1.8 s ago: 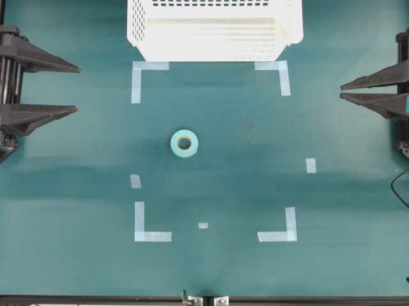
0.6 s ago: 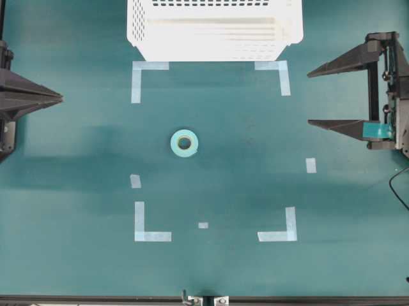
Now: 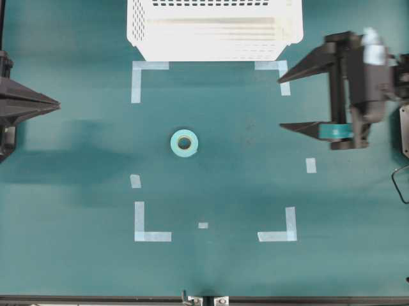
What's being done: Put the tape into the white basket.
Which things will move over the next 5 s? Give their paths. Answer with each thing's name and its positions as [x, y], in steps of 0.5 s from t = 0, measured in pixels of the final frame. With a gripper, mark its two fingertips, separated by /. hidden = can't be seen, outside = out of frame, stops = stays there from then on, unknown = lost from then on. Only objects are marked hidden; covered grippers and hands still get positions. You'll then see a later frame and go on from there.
right gripper: [277, 81]/[279, 125] [240, 90]/[240, 132] [218, 97]/[220, 138] [206, 105]/[208, 145] [196, 112]/[198, 150] [192, 117]/[195, 154] [186, 124]/[189, 160] [185, 127]/[188, 161] [184, 128]/[187, 162] stops

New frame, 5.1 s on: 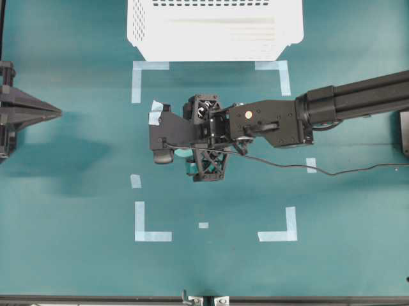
teal tape roll: [184, 143] [183, 146] [181, 130] [181, 133] [176, 129] [180, 109] [184, 68] [198, 29] [220, 6] [217, 2] [223, 14]
right gripper: [183, 129]/[186, 159] [181, 132]/[186, 159] [179, 116]/[184, 145] [179, 118]/[184, 148] [176, 114]/[179, 143] [181, 94]/[183, 124] [187, 54]/[185, 83] [201, 15]/[195, 43] [226, 0]/[216, 20] [222, 0]/[213, 16] [226, 0]/[214, 21]

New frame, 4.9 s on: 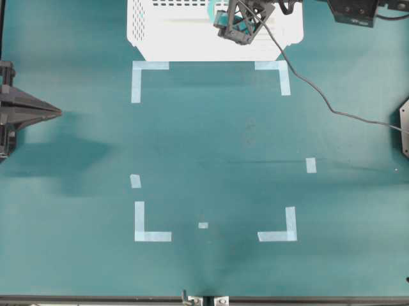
teal tape roll: [221, 10] [231, 27] hidden hidden hidden [231, 27] stops
right gripper: [226, 0]/[214, 20] [227, 0]/[214, 21] [212, 39]/[205, 72] [199, 66]/[196, 111] [214, 59]/[212, 106] [245, 61]/[243, 107] [293, 67]/[291, 112] [334, 75]/[333, 118] [349, 83]/[349, 124] [351, 92]/[350, 130] [351, 95]/[350, 132]

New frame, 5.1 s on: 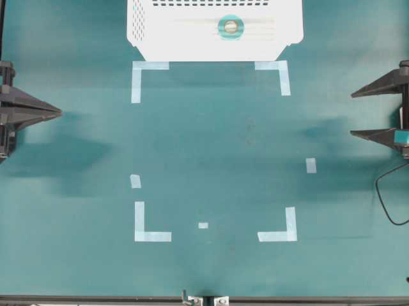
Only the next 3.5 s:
right gripper: [351, 96]/[350, 133] [350, 101]/[350, 137] [350, 98]/[350, 135] [351, 98]/[351, 135] [350, 101]/[351, 137] [350, 104]/[351, 140] stops

